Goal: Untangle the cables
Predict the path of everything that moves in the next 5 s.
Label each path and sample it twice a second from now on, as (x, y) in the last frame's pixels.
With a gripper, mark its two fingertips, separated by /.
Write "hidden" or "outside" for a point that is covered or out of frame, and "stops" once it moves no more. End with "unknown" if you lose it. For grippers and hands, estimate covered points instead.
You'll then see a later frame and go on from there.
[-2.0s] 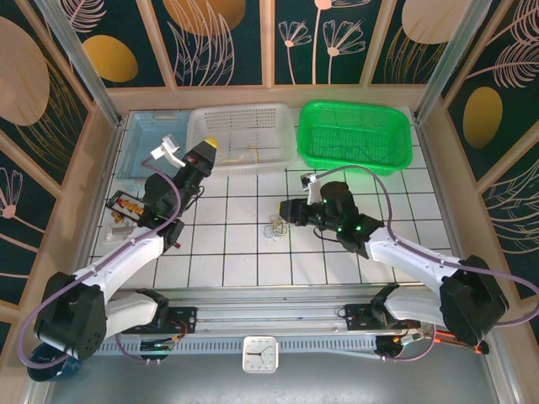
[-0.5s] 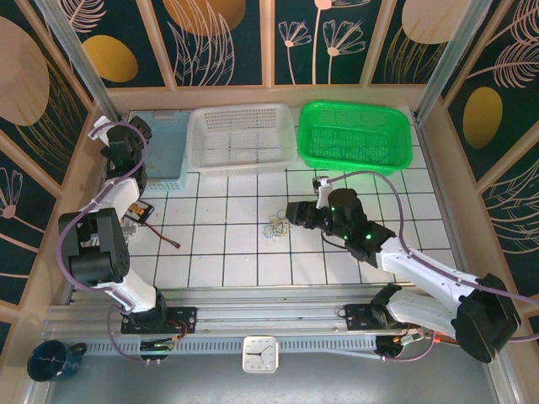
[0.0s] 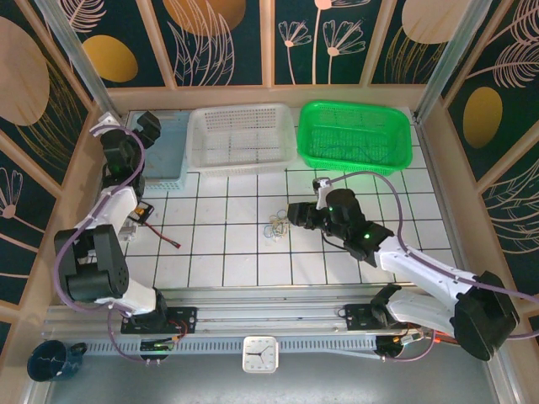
thin yellow cable: (279, 225) (279, 225) (279, 225) (279, 225) (279, 225) (279, 225) (279, 225) (279, 225) (280, 225) (284, 219) (285, 215)
robot's left gripper: (124, 132)/(146, 115) (171, 152)/(191, 142) (229, 211)/(251, 208) (229, 210)/(251, 207) (231, 212)/(253, 210) (259, 203)/(281, 211) (263, 210)/(279, 221) (266, 215)/(278, 224) (276, 215)/(280, 218) (280, 210)/(280, 210) (282, 211)/(282, 211)
robot's right gripper: (288, 207)/(301, 206) (290, 221)/(303, 220) (285, 224)/(295, 225) (281, 219)/(285, 220) (274, 213)/(274, 213) (294, 208)/(303, 211) (305, 210)/(316, 214) (305, 210)/(317, 215) (306, 212)/(317, 217) (304, 214)/(316, 218) (289, 217)/(301, 221)

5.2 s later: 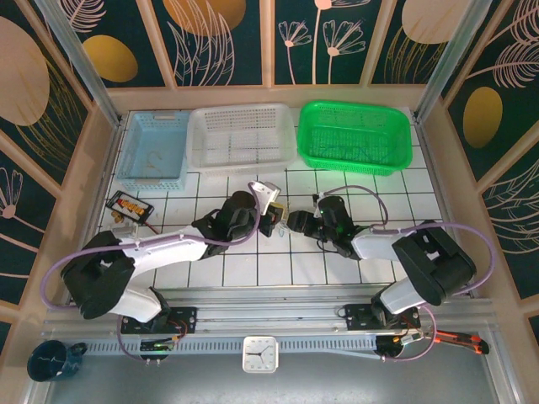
thin yellow cable: (284, 215) (283, 213) (286, 209) (285, 209) (284, 210) (284, 210) (286, 206) (288, 198) (286, 190) (283, 189) (278, 192)
robot's left gripper: (282, 208)/(282, 208) (279, 205)/(279, 205) (280, 202)/(280, 202) (281, 201)/(281, 201) (281, 201)/(281, 201) (281, 201)/(281, 201) (281, 200)/(281, 200) (277, 204)/(277, 204) (276, 205)/(277, 205) (254, 191)/(276, 208) (259, 176)/(281, 195)
robot's right gripper: (289, 219)/(301, 223) (291, 214)/(302, 218) (293, 202)/(305, 205) (291, 203)/(302, 205) (294, 203)/(304, 205) (287, 217)/(296, 219) (291, 213)/(292, 213) (304, 190)/(304, 190) (303, 163)/(303, 163) (297, 166)/(297, 166) (290, 176)/(290, 176)

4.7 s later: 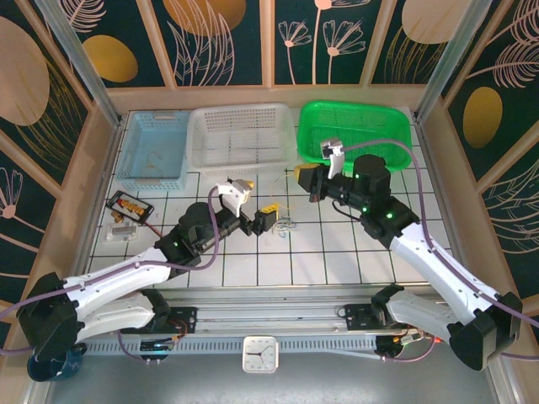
thin yellow cable: (280, 189) (276, 194) (275, 199) (269, 196) (251, 182) (204, 154) (164, 145) (163, 156) hidden (163, 157) (163, 157)
robot's left gripper: (254, 185)/(277, 204) (268, 177)/(285, 193) (280, 188)/(282, 191) (277, 184)/(277, 184) (254, 161)/(254, 161) (181, 132)/(181, 132) (145, 117)/(145, 117) (142, 131)/(168, 120) (150, 125)/(177, 115) (203, 182)/(223, 175) (221, 201)/(240, 194)
robot's right gripper: (295, 170)/(295, 170) (287, 181)/(287, 181) (284, 186)/(284, 186) (283, 188)/(290, 182) (273, 210)/(281, 207) (278, 206)/(286, 203) (284, 205)/(296, 202) (289, 205)/(301, 203) (295, 200)/(308, 200) (306, 181)/(324, 183) (293, 177)/(311, 178)

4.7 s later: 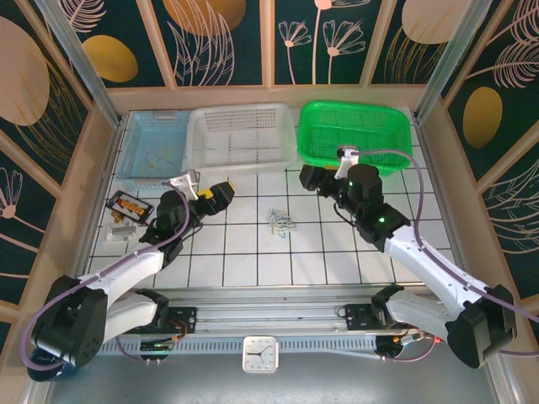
thin blue cable: (284, 225) (284, 225) (284, 225) (282, 224) (278, 221) (274, 219) (274, 218) (274, 218) (276, 220) (278, 223) (273, 210)
white and yellow cable tangle: (280, 223) (280, 223) (280, 223) (279, 223) (277, 224) (275, 224) (275, 223) (275, 224) (273, 225) (271, 225) (266, 215)
robot's left gripper: (212, 190)/(231, 184) (221, 201)/(240, 194) (220, 202)/(238, 195) (220, 202)/(238, 195) (232, 204)/(250, 199) (240, 205)/(256, 202) (246, 207)/(259, 203) (254, 205)/(262, 203) (258, 205)/(262, 204) (262, 198)/(262, 198) (263, 176)/(263, 176)
robot's right gripper: (304, 167)/(324, 169) (284, 196)/(300, 195) (269, 210)/(284, 207) (275, 211)/(277, 210) (273, 194)/(274, 194) (273, 196)/(273, 196) (273, 194)/(273, 194) (272, 193)/(272, 193) (272, 194)/(272, 194) (276, 204)/(283, 202) (276, 209)/(290, 205)

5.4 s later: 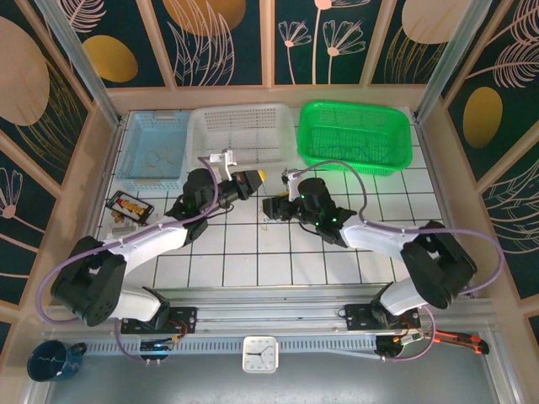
thin blue cable: (271, 206) (272, 190) (271, 178) (264, 155) (283, 188) (269, 189) (284, 205) (280, 203) (288, 190) (307, 155) (337, 128)
robot's left gripper: (264, 173)/(264, 173) (265, 149)/(265, 149) (260, 119)/(260, 119) (252, 88)/(252, 88) (261, 119)/(261, 119) (262, 137)/(262, 137) (267, 149)/(267, 149) (272, 152)/(272, 152) (274, 152)/(274, 152) (255, 141)/(271, 145) (244, 149)/(261, 152)
robot's right gripper: (264, 201)/(278, 197) (266, 204)/(271, 203) (272, 219)/(284, 217) (274, 219)/(285, 218) (285, 208)/(298, 207) (309, 182)/(322, 182) (295, 175)/(305, 169) (272, 177)/(282, 168) (272, 172)/(272, 172) (300, 127)/(300, 126) (347, 81)/(348, 82)

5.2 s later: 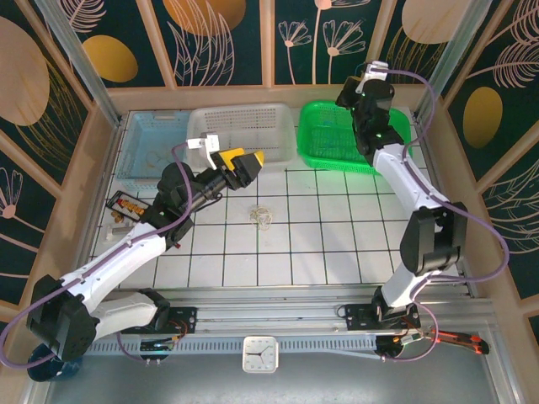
thin blue cable: (355, 122) (358, 145) (361, 153) stops
robot's left gripper: (243, 150)/(261, 153) (247, 162)/(265, 162) (244, 176)/(263, 174) (231, 194)/(252, 190) (224, 206)/(247, 202) (236, 208)/(248, 208) (243, 208)/(251, 209) (240, 209)/(251, 210) (246, 212)/(254, 212) (251, 214)/(251, 214) (259, 199)/(259, 199)
robot's right gripper: (353, 79)/(353, 79) (353, 107)/(359, 109) (357, 111)/(371, 118) (299, 162)/(313, 163) (267, 215)/(280, 212) (262, 217)/(275, 214) (263, 213)/(275, 211) (264, 213)/(275, 211) (264, 213)/(274, 212) (264, 212)/(273, 211) (268, 210)/(276, 210)

